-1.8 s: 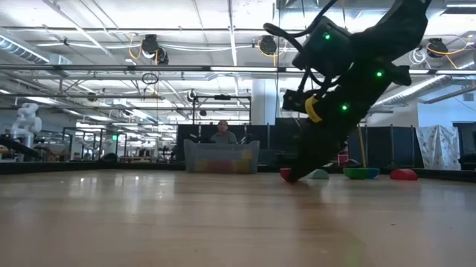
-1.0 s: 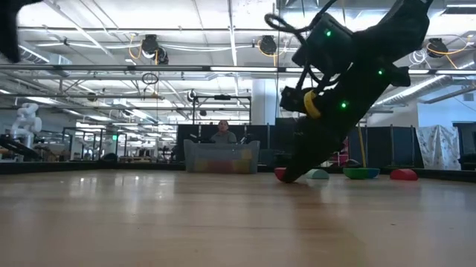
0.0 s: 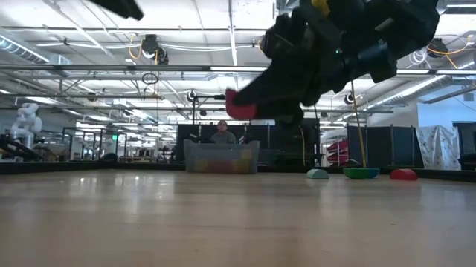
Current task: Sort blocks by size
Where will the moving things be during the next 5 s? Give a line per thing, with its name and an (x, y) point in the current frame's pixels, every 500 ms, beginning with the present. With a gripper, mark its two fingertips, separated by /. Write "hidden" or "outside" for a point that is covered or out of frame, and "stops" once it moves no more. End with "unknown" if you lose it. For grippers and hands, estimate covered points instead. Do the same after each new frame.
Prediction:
red half-round block: (241, 105) (237, 70) (235, 21) (236, 21) (237, 22) (221, 20) (158, 13) hidden hidden hidden hidden
robot's left gripper: (140, 19)/(128, 17) outside outside (242, 7)/(222, 14) (252, 18)/(235, 20) (245, 16)/(236, 16) (140, 35)/(125, 32) outside outside outside outside
robot's right gripper: (234, 105)/(234, 115) (229, 65)/(227, 81) (228, 11)/(223, 33) (230, 7)/(224, 30) (230, 7)/(224, 30) (231, 1)/(222, 35) (233, 70)/(232, 94) (245, 127)/(250, 139) (249, 140)/(255, 147) (283, 172)/(291, 170) (316, 161)/(313, 156)

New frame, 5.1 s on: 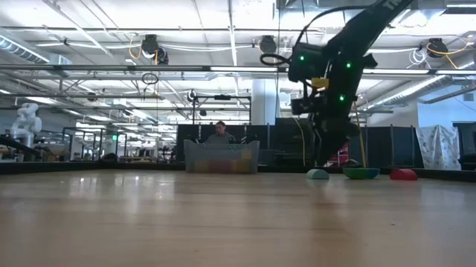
pale blue half-round block: (318, 174) (312, 172) (306, 171) (306, 171) (306, 171) (304, 170) (290, 162) (258, 131) (256, 119) (243, 96) (243, 91)
robot's left gripper: outside outside outside (21, 51)/outside (102, 51)/(100, 45) (131, 50)/(136, 48) (146, 88)/(154, 92) (187, 75)/(189, 79) (222, 85)/(219, 94) (231, 80)/(222, 91) (233, 80)/(222, 93)
robot's right gripper: (319, 166)/(316, 161) (315, 174)/(312, 170) (323, 180)/(320, 176) (316, 179)/(321, 177) (305, 175)/(314, 175) (301, 172)/(306, 173) (289, 167)/(291, 168) (252, 126)/(251, 130) (251, 116)/(251, 121) (239, 94)/(238, 100) (239, 89)/(237, 95)

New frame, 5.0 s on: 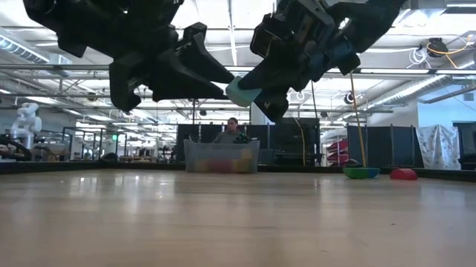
pale blue half-round block: (243, 91) (239, 83) (251, 100) (247, 93) (242, 86) (243, 86) (219, 70) (161, 64) (34, 82) hidden hidden
robot's left gripper: (233, 80)/(222, 93) (240, 66)/(224, 88) (258, 80)/(240, 104) (258, 84)/(244, 109) (256, 82)/(244, 106) (253, 85)/(246, 99) (232, 71)/(228, 78) (182, 55)/(176, 51) (44, 95)/(25, 82) outside outside
robot's right gripper: (239, 89)/(237, 95) (234, 81)/(232, 87) (240, 92)/(239, 98) (240, 93)/(238, 100) (236, 78)/(234, 85) (236, 77)/(235, 84) (246, 75)/(244, 91) (335, 121)/(337, 124) (360, 130)/(363, 129) (362, 130)/(364, 130) (371, 133)/(375, 130)

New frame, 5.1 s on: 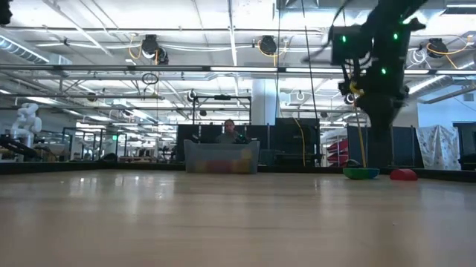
red half-round block: (403, 174) (403, 174) (403, 174) (400, 174) (397, 174) (380, 163) (355, 145) (332, 141) (313, 129) (299, 102) (289, 88)
robot's left gripper: outside outside outside outside outside outside (90, 55)/(68, 43) (168, 37)/(153, 35) (240, 59)/(234, 69) (265, 77)/(259, 84) (290, 61)/(282, 76)
robot's right gripper: (377, 139)/(382, 135) (404, 168)/(416, 159) (396, 177)/(411, 170) (401, 181)/(409, 178) (400, 180)/(407, 178) (383, 170)/(388, 171) (357, 150)/(361, 155) (326, 135)/(328, 143) (317, 139)/(316, 149) (297, 103)/(294, 117) (291, 89)/(287, 104)

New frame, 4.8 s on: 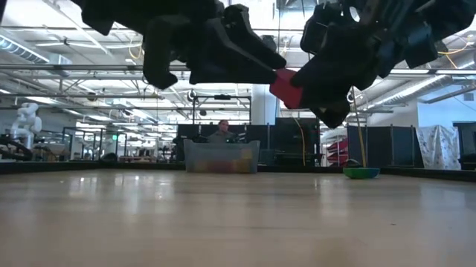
red half-round block: (289, 88) (289, 88) (284, 81) (278, 74) (224, 67) (97, 61) hidden hidden hidden hidden hidden
robot's left gripper: (284, 64)/(274, 77) (298, 68)/(288, 83) (298, 77)/(291, 89) (296, 80)/(292, 87) (261, 53)/(258, 58) (162, 47)/(156, 41) outside outside outside outside outside
robot's right gripper: (289, 88)/(286, 102) (290, 88)/(287, 103) (290, 87)/(286, 102) (291, 81)/(286, 99) (297, 88)/(291, 113) (319, 153)/(320, 166) (312, 160)/(316, 170) (316, 163)/(320, 173) (328, 154)/(331, 163) (327, 132)/(331, 141) (334, 140)/(338, 146)

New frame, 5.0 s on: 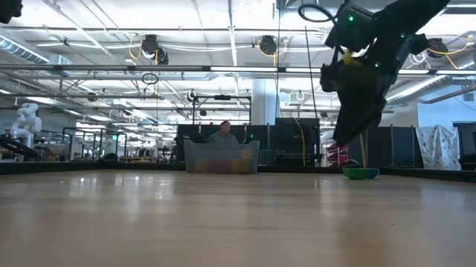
green half-round block: (357, 174) (357, 174) (357, 174) (356, 173) (341, 171) (310, 139) (299, 108) (297, 111) (294, 107) (293, 101) (291, 98)
robot's left gripper: outside outside outside (37, 79)/(20, 64) (137, 37)/(121, 26) (189, 23)/(180, 17) (249, 65)/(245, 69) (285, 83)/(283, 91) (294, 93)/(288, 105) (298, 91)/(290, 104) (295, 96)/(290, 104)
robot's right gripper: (334, 140)/(338, 146) (357, 156)/(365, 154) (357, 171)/(356, 164) (360, 183)/(358, 178) (347, 178)/(345, 178) (316, 148)/(310, 153) (301, 115)/(293, 124) (297, 118)/(289, 126) (296, 117)/(288, 126) (293, 107)/(285, 117) (293, 102)/(284, 113)

